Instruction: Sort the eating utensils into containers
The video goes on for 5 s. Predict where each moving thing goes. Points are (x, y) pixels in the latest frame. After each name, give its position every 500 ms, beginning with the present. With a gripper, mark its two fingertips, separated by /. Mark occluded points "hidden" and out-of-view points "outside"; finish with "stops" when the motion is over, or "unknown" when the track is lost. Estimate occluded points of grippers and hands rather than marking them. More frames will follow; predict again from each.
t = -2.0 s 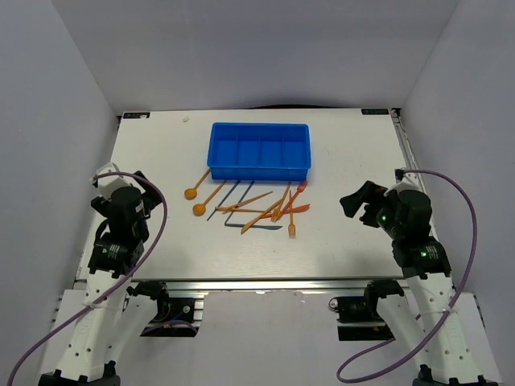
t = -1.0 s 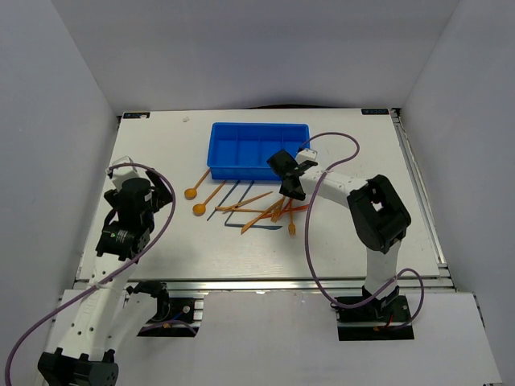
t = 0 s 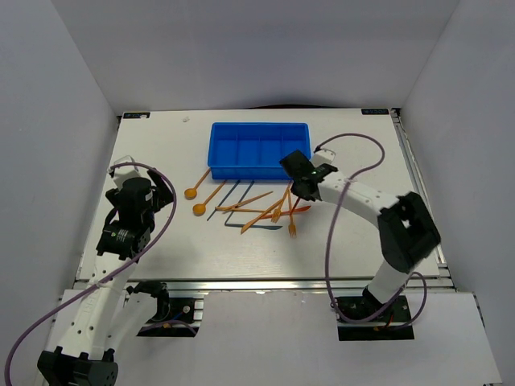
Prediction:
red fork: (302, 193) (292, 134) hidden (297, 150) (297, 150) (297, 150) (297, 150) (297, 150) hidden (297, 150) (297, 150)
orange fork: (281, 203) (281, 203) (281, 203) (281, 203) (281, 203) (281, 204) (281, 204) (282, 200) (284, 167) (294, 134) (293, 141)
robot's left gripper: (136, 200)/(163, 187) (138, 199)/(165, 187) (142, 198)/(169, 187) (143, 198)/(170, 187) stops
robot's right gripper: (304, 191)/(305, 191) (292, 125)/(293, 125) (294, 144)/(295, 144) (290, 133)/(309, 128) (289, 199)/(302, 201) (280, 201)/(288, 203) (280, 204)/(286, 206) (288, 206)/(288, 206) (286, 166)/(286, 166) (299, 128)/(299, 128) (294, 141)/(294, 141)

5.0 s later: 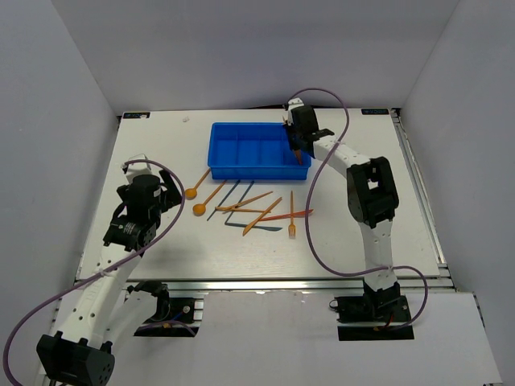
orange fork: (293, 142) (293, 147) (291, 153) stops
orange fork: (291, 217) (291, 217) (291, 217) (291, 217) (291, 215) (291, 212) (312, 209) (308, 179) (295, 148) (293, 143) (293, 153)
robot's right gripper: (294, 141)/(294, 141) (290, 144)/(304, 140) (289, 152)/(305, 151) (298, 228)/(305, 227) (288, 221)/(295, 221) (292, 218)/(292, 218) (323, 213)/(323, 213) (315, 179)/(315, 179) (296, 139)/(296, 139) (295, 144)/(295, 144) (293, 144)/(303, 140)

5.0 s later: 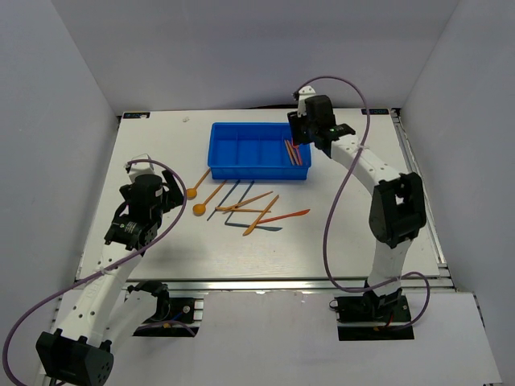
orange knife: (260, 216) (260, 216) (260, 216) (260, 216) (261, 216) (263, 218) (263, 211) (271, 145) (277, 133) (274, 140) (269, 149)
robot's right gripper: (293, 136)/(306, 132) (278, 186)/(301, 185) (268, 203)/(283, 206) (263, 202)/(272, 205) (270, 204)/(276, 206) (273, 204)/(274, 204) (268, 191)/(269, 191) (270, 117)/(271, 117) (273, 114)/(274, 114) (271, 123)/(271, 123) (265, 130)/(272, 128)

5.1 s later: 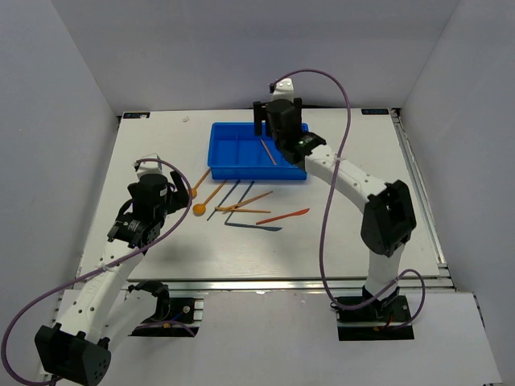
red knife: (285, 216) (285, 216) (285, 216) (285, 217) (285, 217) (284, 217) (282, 211) (274, 170) (260, 117) (264, 130) (266, 141)
dark blue knife: (255, 227) (255, 227) (255, 227) (255, 227) (255, 227) (254, 232) (252, 240) stops
robot's right gripper: (264, 121)/(289, 118) (277, 203)/(295, 211) (276, 212)/(287, 221) (274, 216)/(281, 222) (272, 217)/(277, 222) (273, 221)/(274, 222) (280, 221)/(281, 221) (267, 178)/(267, 178) (273, 132)/(274, 132) (273, 146)/(273, 146) (272, 156)/(278, 153)

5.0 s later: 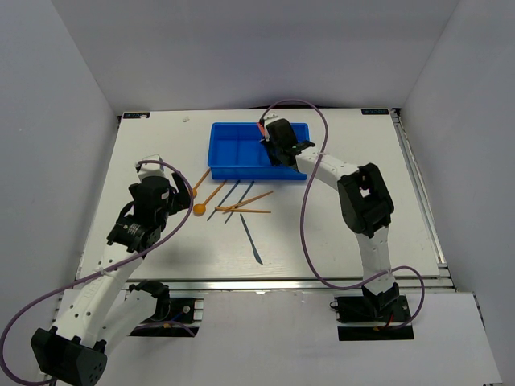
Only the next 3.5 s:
red knife: (266, 140) (268, 149) stops
dark blue knife: (252, 240) (252, 240) (252, 240) (252, 240) (252, 240) (252, 230) (258, 180) (268, 134)
robot's right gripper: (275, 156)/(275, 156) (268, 153)/(283, 147) (237, 201)/(259, 192) (242, 224)/(250, 220) (244, 226)/(245, 225) (245, 230)/(245, 230) (255, 137)/(255, 137) (263, 112)/(263, 112)

